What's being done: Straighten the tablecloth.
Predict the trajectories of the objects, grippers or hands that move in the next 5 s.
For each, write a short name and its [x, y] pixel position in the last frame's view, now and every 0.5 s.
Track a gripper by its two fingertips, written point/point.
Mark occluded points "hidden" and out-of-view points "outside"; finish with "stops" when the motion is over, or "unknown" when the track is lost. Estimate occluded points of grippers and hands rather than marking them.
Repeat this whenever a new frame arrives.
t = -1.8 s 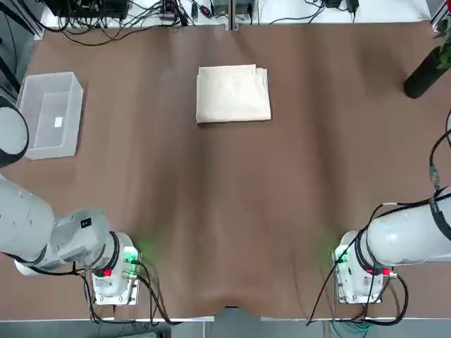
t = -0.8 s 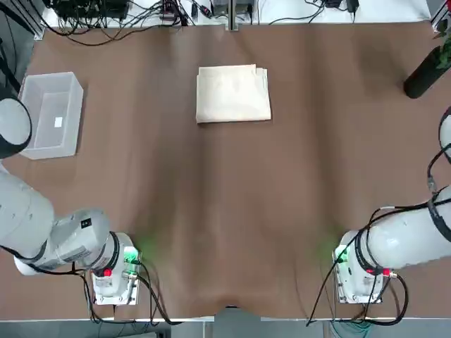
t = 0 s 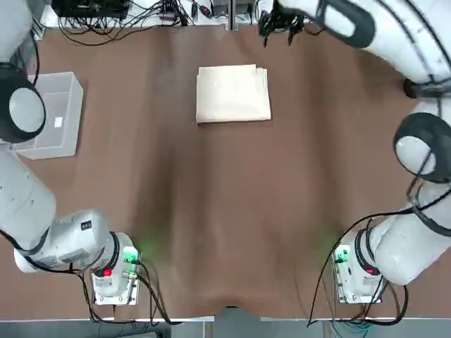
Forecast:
left gripper: outside [149, 31]/[167, 29] [164, 44]/[181, 41] [177, 63]/[193, 60] [183, 74]/[199, 72] [189, 77]/[205, 74] [190, 82]/[206, 79] [194, 84]/[206, 81] [197, 82]/[202, 80] [200, 81]/[202, 80] [203, 85]/[206, 85]
right gripper: [265, 46]/[290, 45] [257, 60]/[272, 59] [260, 52]/[266, 52] [261, 56]/[264, 56] [259, 70]/[262, 70] [258, 78]/[261, 78] stops

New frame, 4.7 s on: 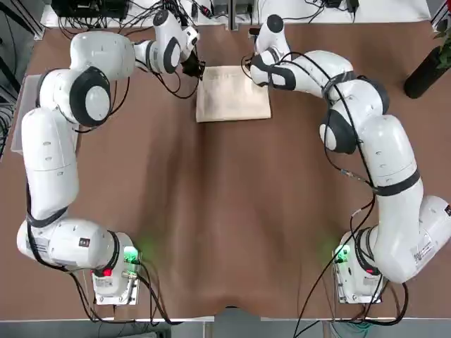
cream tablecloth: [233, 93] [234, 95] [234, 96] [234, 98] [234, 99] [237, 108] [241, 116] [243, 123] stops
left gripper: [200, 80]/[202, 80] [206, 89]/[208, 88] [210, 104]/[212, 104] [214, 120]/[216, 119] [218, 136]/[220, 135] [216, 145]/[219, 146] [214, 155]/[219, 156] [212, 153]/[220, 156] [203, 104]/[220, 110] [167, 51]/[187, 57] [147, 31]/[168, 35]
right gripper: [258, 80]/[261, 80] [258, 80]/[261, 80] [258, 80]/[261, 80] [258, 80]/[261, 80] [258, 80]/[261, 80] [258, 80]/[261, 80] [258, 80]/[261, 80] [258, 80]/[261, 80] [257, 76]/[260, 76] [258, 60]/[265, 62] [273, 65]/[288, 67]

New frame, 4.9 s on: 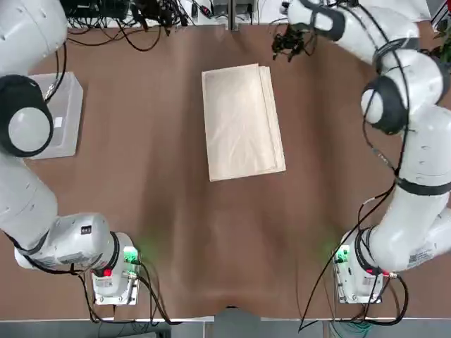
cream tablecloth: [243, 122] [243, 122] [243, 122] [243, 122] [243, 122] [243, 122] [243, 122] [243, 122] [244, 120] [257, 116] [286, 113]
right gripper: [273, 59]/[289, 61] [273, 86]/[287, 89] [268, 99]/[281, 105] [266, 104]/[278, 111] [266, 106]/[278, 113] [263, 106]/[276, 113] [258, 106]/[274, 113] [260, 110]/[267, 113] [263, 110]/[266, 111] [278, 107]/[280, 108] [306, 99]/[308, 101]

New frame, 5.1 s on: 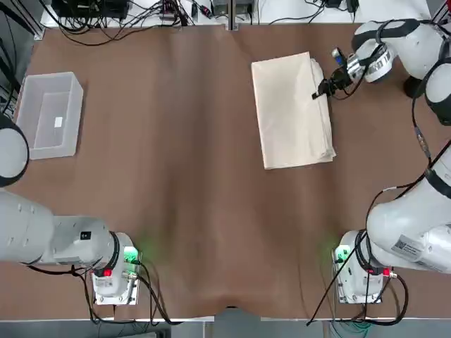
cream tablecloth: [292, 112] [302, 112] [318, 113] [333, 116] [338, 118] stops
right gripper: [313, 97]/[314, 99] [322, 99]/[324, 101] [339, 103]/[341, 105] [354, 105]/[356, 107] [357, 104]/[359, 106] [356, 104]/[360, 106] [366, 92]/[371, 95] [373, 82]/[378, 84] [365, 89]/[373, 91] [360, 100]/[368, 103] [356, 107]/[365, 110]

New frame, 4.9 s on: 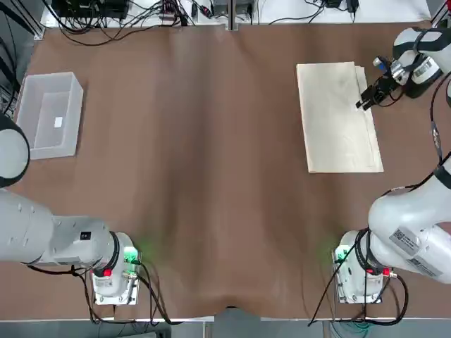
cream tablecloth: [338, 118] [338, 118] [338, 118] [338, 118] [338, 118] [338, 118] [338, 118] [338, 117] [336, 116] [329, 117] [321, 118]
right gripper: [357, 106]/[365, 110] [356, 108]/[364, 111] [356, 108]/[364, 111] [356, 109]/[361, 111] [354, 107]/[356, 108] [350, 103]/[353, 104] [347, 99]/[349, 100] [331, 93]/[333, 95] [306, 90]/[308, 91] [282, 91]/[284, 93] [264, 92]/[266, 93]

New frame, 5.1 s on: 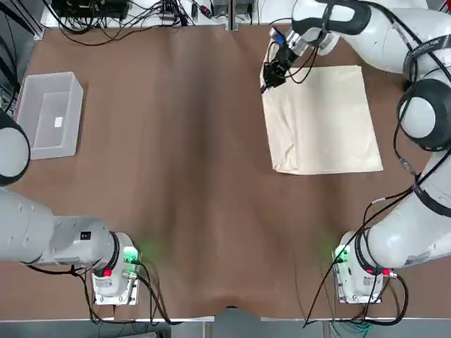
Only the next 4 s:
cream tablecloth: [319, 118] [300, 122] [293, 123] [287, 125] [283, 126] stops
right gripper: [261, 92]/[263, 93] [240, 96]/[242, 97] [240, 85]/[248, 89] [241, 74]/[254, 81] [251, 62]/[269, 69] [300, 46]/[319, 46] [355, 24]/[377, 20] [393, 14]/[419, 11] [397, 14]/[423, 13]

